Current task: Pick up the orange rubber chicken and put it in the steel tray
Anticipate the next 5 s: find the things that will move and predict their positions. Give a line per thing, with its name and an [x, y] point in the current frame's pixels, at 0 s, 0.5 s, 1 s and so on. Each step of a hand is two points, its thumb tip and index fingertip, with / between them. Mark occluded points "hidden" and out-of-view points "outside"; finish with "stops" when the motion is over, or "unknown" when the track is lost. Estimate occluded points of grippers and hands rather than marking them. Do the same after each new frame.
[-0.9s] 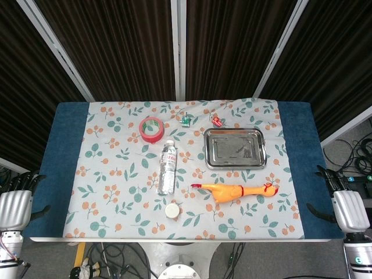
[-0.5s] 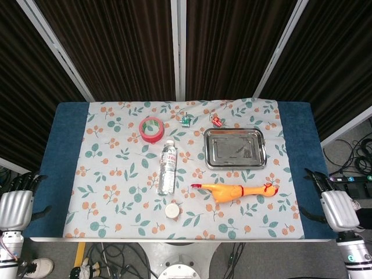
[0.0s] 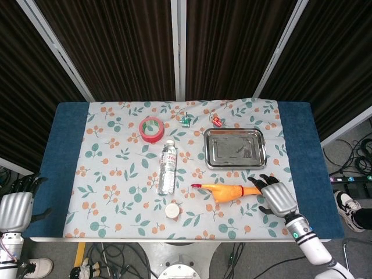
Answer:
orange rubber chicken: [234, 191] [234, 191] [227, 186] [196, 166] [155, 156] [141, 157] [135, 157] stops
left robot hand: [51, 210]/[48, 178] [50, 209]/[46, 179] [65, 198]/[62, 167] [120, 174]/[121, 137] [135, 175]/[139, 137] [134, 170]/[139, 137] [135, 167]/[134, 145] [135, 167]/[133, 147] [136, 171]/[138, 135] [139, 170]/[138, 140] [140, 168]/[137, 150]
right robot hand: [259, 207]/[248, 178] [247, 195]/[241, 181] [242, 190]/[237, 177] [213, 168]/[207, 154] [171, 159]/[167, 145] [157, 161]/[154, 147] [152, 162]/[149, 150] [153, 163]/[149, 150] stops

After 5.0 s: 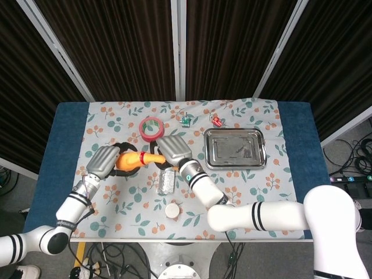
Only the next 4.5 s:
orange rubber chicken: [137, 160] [137, 157] [136, 157] [137, 157] [146, 153] [179, 147] [228, 145] [240, 151] [248, 153] [248, 153]
left robot hand: [139, 168]/[137, 151] [135, 166]/[136, 144] [133, 165]/[134, 148] [131, 165]/[133, 148] [129, 167]/[128, 140] [117, 169]/[110, 131] [99, 172]/[91, 133] [95, 171]/[85, 133] [86, 171]/[76, 134] [66, 182]/[60, 145]
right robot hand: [155, 163]/[151, 149] [156, 161]/[153, 147] [157, 162]/[153, 148] [158, 162]/[155, 149] [168, 160]/[165, 146] [202, 158]/[198, 143] [247, 157]/[247, 143] [257, 161]/[257, 148] [270, 164]/[265, 130] [291, 169]/[291, 137]

